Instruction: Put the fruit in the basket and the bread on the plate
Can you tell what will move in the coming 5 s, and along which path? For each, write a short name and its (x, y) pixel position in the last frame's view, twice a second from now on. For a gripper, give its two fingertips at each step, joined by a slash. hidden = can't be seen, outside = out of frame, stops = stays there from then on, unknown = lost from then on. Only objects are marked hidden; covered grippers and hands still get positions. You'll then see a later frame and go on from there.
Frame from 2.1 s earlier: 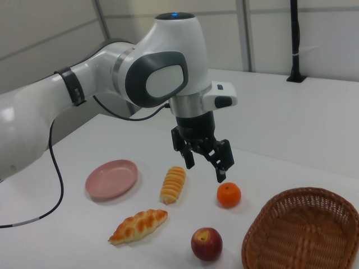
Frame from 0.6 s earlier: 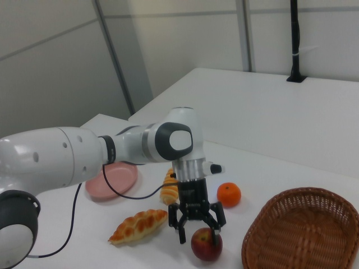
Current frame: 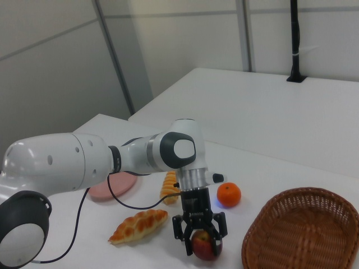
red apple: (206, 244) (242, 233) (277, 223) (293, 230) (298, 240) (288, 239) (284, 229) stops
small striped bread roll: (173, 185) (173, 185) (173, 185) (173, 185) (173, 185) (173, 185) (173, 185) (172, 185) (168, 182) (151, 169) (134, 156)
gripper: (217, 256)/(192, 256) (220, 238)/(196, 238) (283, 232)/(256, 224) outside (304, 255)/(270, 243) (220, 172)/(193, 166) (188, 175)/(165, 173) (184, 189)/(165, 190) (179, 191)/(172, 191) (179, 183)/(179, 183) (155, 162)/(155, 162)

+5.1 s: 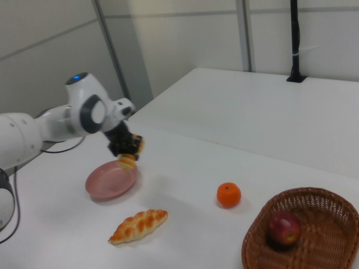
small striped bread roll: (131, 153) (117, 165) (103, 177) (96, 182) (96, 182) (96, 182) (96, 182) (96, 182) (96, 182) (96, 182) hidden
orange: (229, 194) (229, 194) (229, 194) (229, 194) (229, 194) (229, 194) (229, 194) (230, 194) (231, 193) (252, 174) (286, 201)
gripper: (140, 159)/(140, 159) (101, 174)/(100, 174) (107, 179)/(100, 181) (109, 163)/(91, 169) (176, 167)/(155, 168) (220, 184)/(199, 181) (239, 194)/(216, 191) (240, 201)/(218, 199) (239, 200)/(221, 198) (249, 184)/(231, 180) (317, 215)/(296, 203)

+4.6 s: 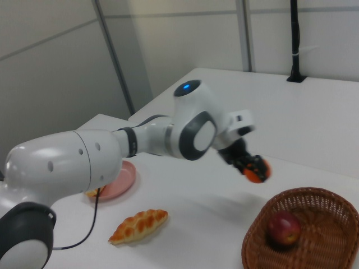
orange: (257, 170) (294, 209) (331, 249) (322, 252) stops
long braided bread: (138, 226) (138, 226) (138, 226) (138, 226) (138, 226) (138, 226) (138, 226) (138, 226) (139, 225) (135, 205) (127, 175)
gripper: (261, 181)/(243, 175) (324, 230)/(302, 217) (342, 260)/(316, 243) (329, 228)/(301, 212) (236, 192)/(214, 184) (170, 194)/(149, 191) (150, 208)/(128, 206) (151, 219)/(130, 220) (148, 222)/(138, 222) (147, 207)/(143, 207) (131, 166)/(127, 166)

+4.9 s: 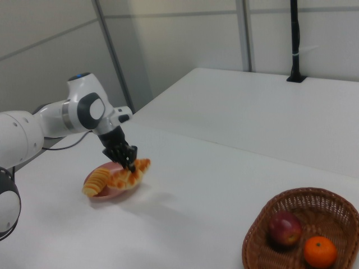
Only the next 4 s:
long braided bread: (128, 175) (120, 175) (117, 178) (119, 183) stops
gripper: (134, 171)/(130, 171) (116, 164)/(110, 164) (127, 157)/(110, 156) (142, 142)/(123, 136) (166, 150)/(143, 141) (217, 179)/(191, 163) (216, 179)/(189, 164) (222, 187)/(196, 174) (223, 192)/(196, 179)

